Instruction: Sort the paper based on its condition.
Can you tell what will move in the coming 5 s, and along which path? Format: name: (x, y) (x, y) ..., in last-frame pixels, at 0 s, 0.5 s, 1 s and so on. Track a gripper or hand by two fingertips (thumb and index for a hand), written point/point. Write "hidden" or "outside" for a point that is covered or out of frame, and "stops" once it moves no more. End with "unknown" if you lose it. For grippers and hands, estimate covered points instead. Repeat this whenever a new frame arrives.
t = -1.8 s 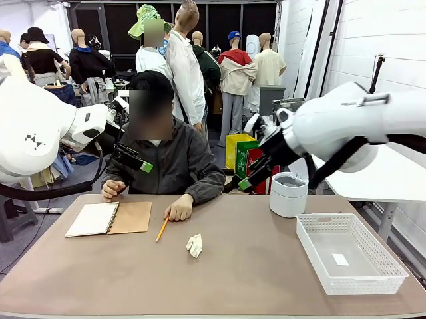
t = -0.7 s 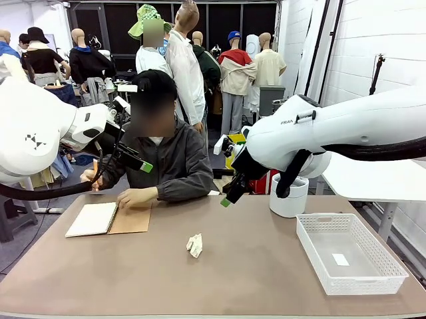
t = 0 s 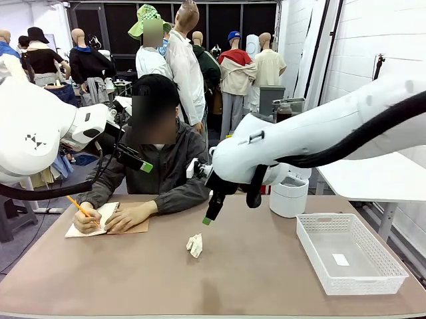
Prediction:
crumpled white paper: (194, 245) (194, 245) (194, 245) (194, 245) (194, 245) (194, 245) (194, 245) (196, 243) (199, 241) (230, 198) (254, 178)
robot's right gripper: (212, 204)/(206, 222) (205, 216)/(200, 233) (201, 228)/(197, 245) (199, 234)/(196, 250) (197, 233)/(195, 250) (197, 235)/(195, 253) (197, 238)/(194, 255) (195, 242)/(193, 253) (197, 242)/(196, 249) (227, 197)/(226, 203) (257, 175)/(254, 181)

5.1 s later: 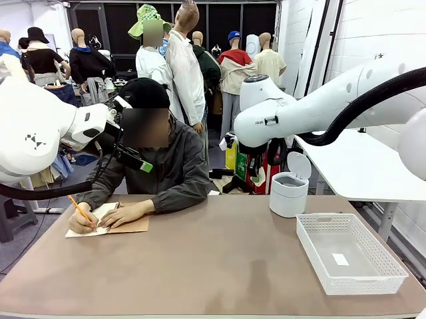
crumpled white paper: (258, 176) (258, 176) (273, 171) (281, 171) (283, 173) (284, 176) (285, 180) hidden hidden hidden hidden
hand on the left: (95, 222)/(93, 227) (96, 222)/(93, 227) (95, 221)/(93, 227) (95, 221)/(92, 227) (94, 221)/(91, 227) (93, 222)/(90, 227) (91, 222)/(88, 227) (90, 223)/(88, 227) (90, 223)/(87, 227) (90, 223)/(87, 227) (86, 223)/(83, 227)
hand on the right: (103, 219)/(98, 226) (103, 219)/(98, 226) (105, 216)/(100, 223) (109, 213)/(104, 220) (113, 210)/(107, 218) (113, 208)/(108, 215) (114, 206)/(108, 212) stops
robot's right gripper: (258, 175)/(255, 181) (257, 174)/(255, 180) (274, 168)/(270, 174) (281, 166)/(277, 172) (288, 166)/(284, 172) (290, 168)/(285, 175) (293, 164)/(283, 177) (292, 162)/(281, 177) stops

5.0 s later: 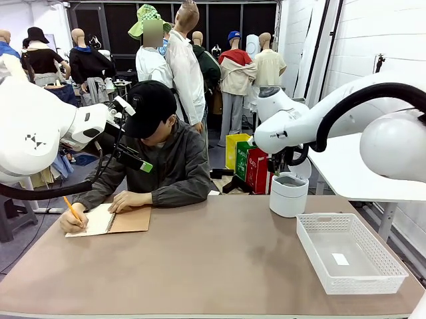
hand on the left: (86, 223)/(83, 227) (87, 223)/(83, 227) (86, 223)/(82, 227) (85, 223)/(82, 227) (86, 223)/(83, 227) (86, 223)/(83, 227) (87, 223)/(84, 227) (86, 223)/(83, 227) (84, 223)/(81, 227) (83, 223)/(80, 227) (76, 221)/(73, 225)
robot's right gripper: (290, 160)/(279, 175) (270, 157)/(259, 171) (266, 157)/(257, 171) (263, 152)/(255, 165) (260, 157)/(253, 169) stops

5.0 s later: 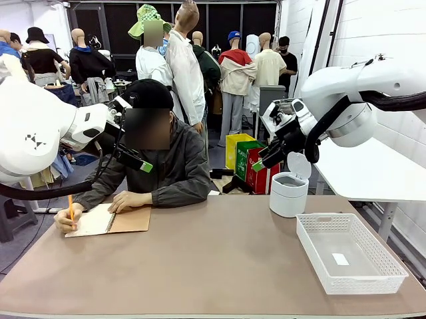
orange pencil: (71, 209) (67, 211) (69, 211) (69, 210) (68, 209) (67, 209) (66, 208) (65, 208) (64, 208) (69, 208) (95, 202)
hand on the left: (76, 221)/(73, 225) (79, 222)/(77, 228) (80, 222)/(78, 228) (78, 222)/(76, 228) (77, 221)/(75, 228) (75, 221)/(73, 228) (73, 221)/(71, 227) (72, 221)/(70, 227) (71, 221)/(69, 227) (75, 219)/(72, 226) (98, 207)/(95, 213)
hand on the right: (114, 205)/(109, 211) (114, 205)/(109, 211) (114, 205)/(109, 211) (114, 205)/(109, 211) (114, 205)/(109, 211) (114, 205)/(109, 211) (114, 205)/(109, 211) (114, 205)/(109, 211) (114, 205)/(109, 211) (115, 204)/(111, 210) (122, 198)/(121, 203)

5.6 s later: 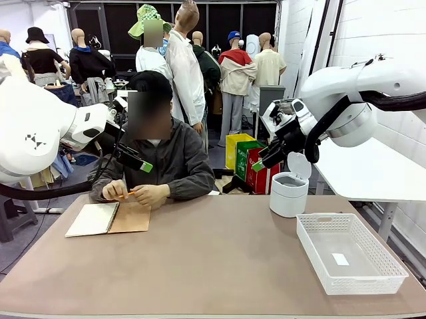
orange pencil: (126, 195) (143, 203) (159, 211) (168, 216) stops
white notebook sheet: (93, 219) (93, 219) (94, 218) (96, 215) (103, 207) (118, 189) (126, 168) (129, 175) (134, 174) (141, 169) (162, 165)
hand on the left: (126, 193)/(122, 199) (118, 202)/(114, 210) (110, 210)/(106, 221) (111, 211)/(107, 223) (126, 200)/(121, 212) (137, 178)/(134, 190) (138, 153)/(136, 158) (130, 159)/(126, 162) (126, 161)/(124, 165) (126, 164)/(130, 169) (106, 174)/(103, 186)
hand on the right: (130, 191)/(134, 195) (136, 193)/(136, 198) (142, 195)/(138, 201) (138, 203)/(134, 210) (119, 222)/(120, 228) (116, 226)/(117, 231) (119, 223)/(119, 229) (147, 173)/(139, 185) (153, 173)/(146, 185) (152, 178)/(154, 183) (171, 181)/(176, 185)

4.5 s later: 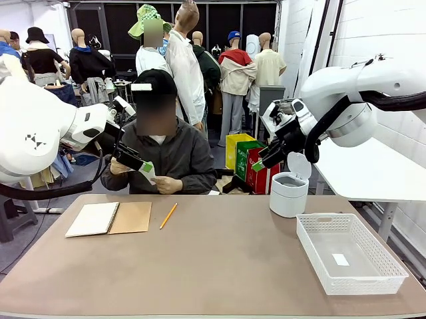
white notebook sheet: (141, 169) (162, 165) (196, 186) (206, 192) (213, 197) (212, 199) (212, 200) (213, 200) (216, 201) stops
hand on the left: (126, 164)/(130, 169) (106, 174)/(103, 186) (103, 203)/(100, 212) (105, 202)/(103, 210) (107, 201)/(105, 209) (109, 203)/(105, 211) (109, 206)/(105, 214) (110, 207)/(107, 215) stops
hand on the right: (152, 178)/(154, 183) (171, 181)/(176, 185) (202, 185)/(198, 193) (209, 190)/(205, 198) (214, 194)/(210, 203) (214, 195)/(210, 205) (214, 196)/(210, 205) (214, 196)/(211, 206) stops
robot's right gripper: (260, 157)/(254, 169) (260, 157)/(254, 169) (260, 157)/(254, 169) (264, 171)/(253, 173) (269, 187)/(255, 181) (269, 185)/(254, 179) (265, 196)/(252, 179) (257, 204)/(248, 179) (247, 214)/(239, 188) (242, 217)/(235, 191) (236, 211)/(232, 195)

